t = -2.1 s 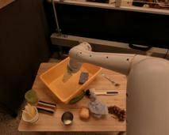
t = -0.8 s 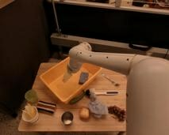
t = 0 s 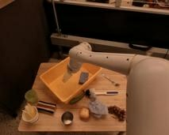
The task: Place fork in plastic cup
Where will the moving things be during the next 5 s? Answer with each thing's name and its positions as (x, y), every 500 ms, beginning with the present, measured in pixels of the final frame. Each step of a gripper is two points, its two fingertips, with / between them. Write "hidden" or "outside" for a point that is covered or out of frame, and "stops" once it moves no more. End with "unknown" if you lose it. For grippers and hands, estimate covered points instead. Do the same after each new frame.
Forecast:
robot's right gripper: (64, 80)/(74, 69) (68, 76)/(79, 65) (86, 69)/(98, 59) (97, 69)/(111, 62) (96, 68)/(110, 61) (100, 67)/(115, 68) (110, 72)/(126, 76) (113, 76)/(124, 86) (112, 77)/(122, 86) (112, 76)/(122, 85) (114, 75)/(124, 85)

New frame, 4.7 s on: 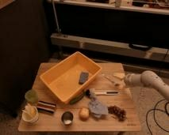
metal fork: (111, 80) (111, 80) (111, 80) (110, 80) (109, 79) (108, 77) (109, 76) (111, 69) (110, 61) (101, 57) (87, 57)
robot's right gripper: (113, 75)/(122, 85) (114, 75)/(123, 85) (112, 75)/(120, 85) (110, 75)/(118, 85) (111, 76)/(117, 82) (116, 80)/(116, 81) (117, 78)/(117, 79) (121, 70)/(122, 70) (123, 59)/(124, 59) (111, 48)/(112, 48) (92, 46)/(93, 45)

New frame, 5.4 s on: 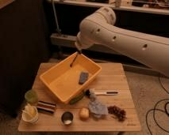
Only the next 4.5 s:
metal fork: (76, 58) (61, 60) (52, 66) (44, 72) (36, 77) (35, 81) (34, 83) (34, 86) (34, 88) (34, 88)
robot's right gripper: (78, 46)/(79, 46) (63, 46)/(63, 45) (49, 51)/(50, 50) (39, 59)/(40, 58) (34, 63)/(34, 62) (32, 66)/(33, 66) (32, 71)/(32, 70) (30, 74)/(32, 71) (27, 81)/(33, 69) (25, 84)/(32, 69)

